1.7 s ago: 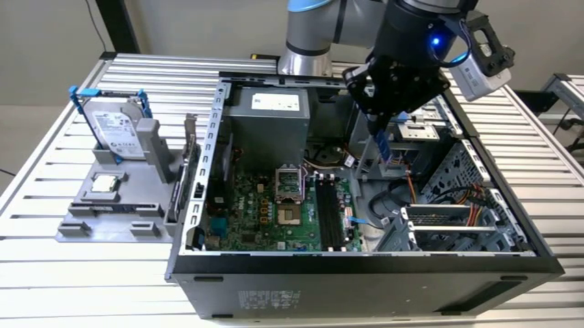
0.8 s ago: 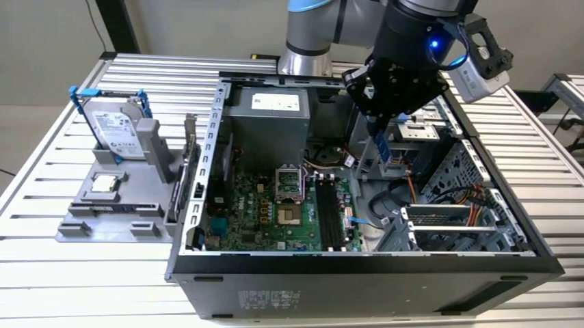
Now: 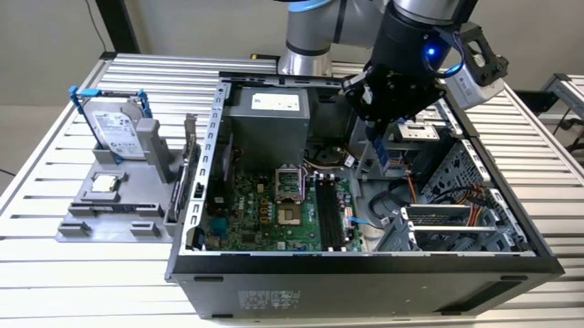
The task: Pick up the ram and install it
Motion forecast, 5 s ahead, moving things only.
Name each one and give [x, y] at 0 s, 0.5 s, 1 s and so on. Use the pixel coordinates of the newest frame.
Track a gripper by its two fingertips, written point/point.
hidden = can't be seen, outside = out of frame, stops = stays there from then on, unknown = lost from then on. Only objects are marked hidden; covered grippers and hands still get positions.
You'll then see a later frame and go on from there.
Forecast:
black RAM stick: [374, 137] [373, 140] [372, 144] [371, 147] [370, 151] [369, 155] [367, 157] [366, 159] [364, 163] [361, 166] [357, 170]
gripper: [373, 136]/[373, 136] [372, 138]/[372, 138] [371, 141]/[371, 141] [370, 145]/[370, 145] [369, 149]/[369, 149] [367, 153]/[367, 153] [367, 156]/[367, 156] [367, 158]/[367, 158] [365, 161]/[365, 161] [361, 165]/[361, 165] [357, 169]/[357, 169]

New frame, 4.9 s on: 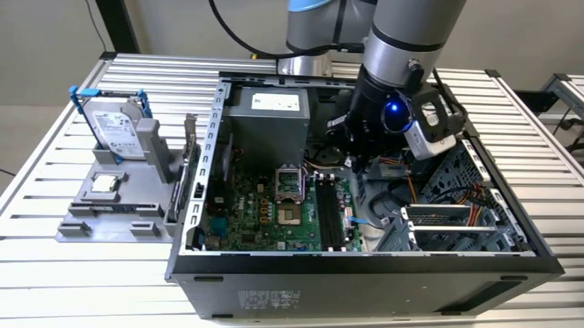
black RAM stick: [358, 169] [357, 171] [355, 174] [353, 178] [351, 182] [349, 186] [347, 190] [346, 193] [345, 196] stops
gripper: [358, 168]/[358, 168] [357, 169]/[357, 169] [356, 172]/[356, 172] [355, 176]/[355, 176] [350, 178]/[350, 178] [348, 182]/[348, 182] [346, 187]/[346, 187] [346, 191]/[346, 191] [346, 195]/[346, 195] [345, 197]/[345, 197] [344, 200]/[344, 200]

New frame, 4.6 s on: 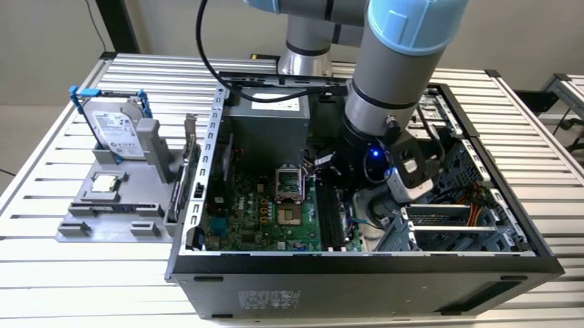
gripper: [345, 198]/[345, 198] [344, 200]/[344, 200] [343, 202]/[343, 202] [343, 204]/[343, 204] [342, 205]/[342, 205] [342, 207]/[342, 207] stops

